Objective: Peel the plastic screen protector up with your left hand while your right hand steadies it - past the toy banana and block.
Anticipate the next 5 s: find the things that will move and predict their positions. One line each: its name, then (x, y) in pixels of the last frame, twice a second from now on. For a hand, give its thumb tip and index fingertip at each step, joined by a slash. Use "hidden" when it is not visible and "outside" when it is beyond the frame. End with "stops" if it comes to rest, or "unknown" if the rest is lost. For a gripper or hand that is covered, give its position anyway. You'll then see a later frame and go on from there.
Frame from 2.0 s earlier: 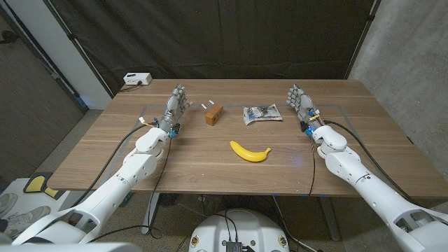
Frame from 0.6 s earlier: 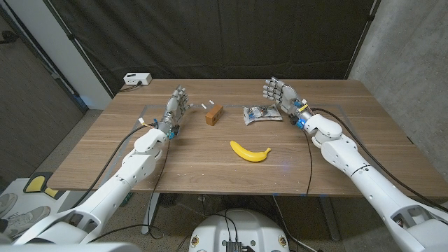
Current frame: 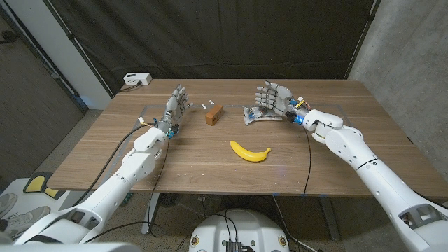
right robot hand: (265, 82)/(257, 88) (255, 92)/(247, 100) (249, 97)/(241, 108) (244, 102)/(234, 116) (241, 106)/(233, 121) (235, 109)/(228, 122) (229, 107)/(222, 120) (223, 111)/(217, 122) (221, 111)/(216, 122) (223, 107)/(218, 117) (219, 111)/(215, 118)

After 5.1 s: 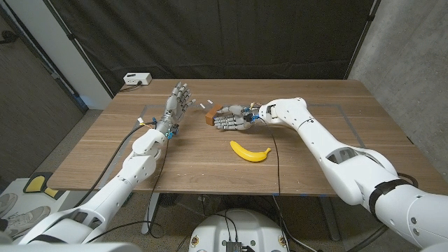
clear plastic screen protector: (216, 111) (214, 110) (218, 96) (223, 81) (227, 70) (225, 72) stops
left robot hand: (195, 99)/(186, 84) (196, 102)/(188, 85) (197, 93)/(191, 81) (198, 85)/(194, 76) (200, 77)/(196, 71) (200, 70)/(196, 64) (200, 63)/(197, 57) (202, 59)/(199, 53) (205, 59)/(204, 54) (209, 60)/(207, 54) (209, 60)/(209, 56)
right robot hand: (218, 111)/(214, 118) (216, 111)/(218, 115) (220, 100)/(222, 102) (225, 89)/(227, 90) (228, 81)/(231, 80) stops

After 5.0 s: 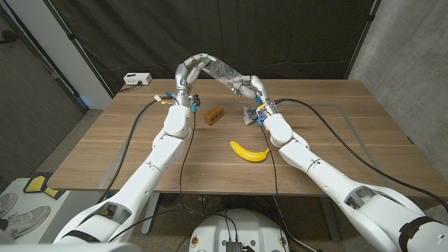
clear plastic screen protector: (223, 72) (224, 72) (224, 72) (225, 72) (228, 71) (229, 71) (230, 70) (230, 70) (232, 69) stops
left robot hand: (209, 60)/(209, 56) (210, 60)/(211, 56) (211, 59)/(212, 56) (212, 59)/(213, 56) (214, 59)/(214, 54) (216, 57)/(216, 52) (216, 57)/(218, 55) (217, 56)/(216, 51) (219, 57)/(222, 53) stops
right robot hand: (228, 82)/(231, 80) (228, 82)/(231, 80) (228, 82)/(231, 80) (230, 81)/(233, 80) (233, 80)/(235, 79) (234, 80)/(237, 78) (234, 80)/(237, 78) (235, 79)/(238, 77) stops

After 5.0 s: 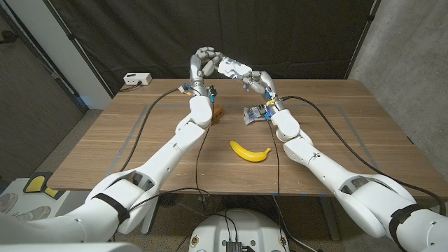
clear plastic screen protector: (234, 69) (235, 67) (237, 67) (238, 67) (239, 66) (241, 66) (242, 64) (243, 59) (246, 55) (251, 54) (252, 52)
left robot hand: (220, 57)/(221, 55) (223, 55)/(223, 50) (230, 55)/(232, 52) (235, 57)/(237, 55) (237, 61)/(238, 58) (239, 66)/(239, 62) (243, 74)/(245, 68) (246, 76)/(247, 70) (251, 76)/(251, 71) (254, 80)/(254, 76) (253, 79)/(252, 76)
right robot hand: (237, 77)/(241, 76) (239, 76)/(242, 75) (239, 77)/(242, 75) (239, 76)/(243, 74) (241, 76)/(244, 74) (242, 76)/(244, 74) (245, 75)/(246, 73) (249, 72)/(251, 70) (253, 67)/(255, 65) (256, 65)/(258, 62) (257, 64)/(259, 60)

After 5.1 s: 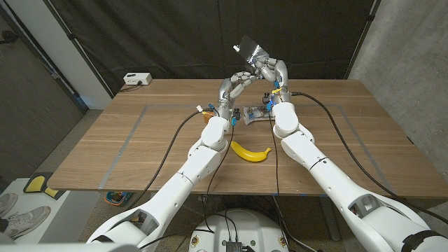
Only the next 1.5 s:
left robot hand: (253, 79)/(252, 76) (253, 78)/(251, 76) (245, 75)/(240, 72) (238, 72)/(228, 69)

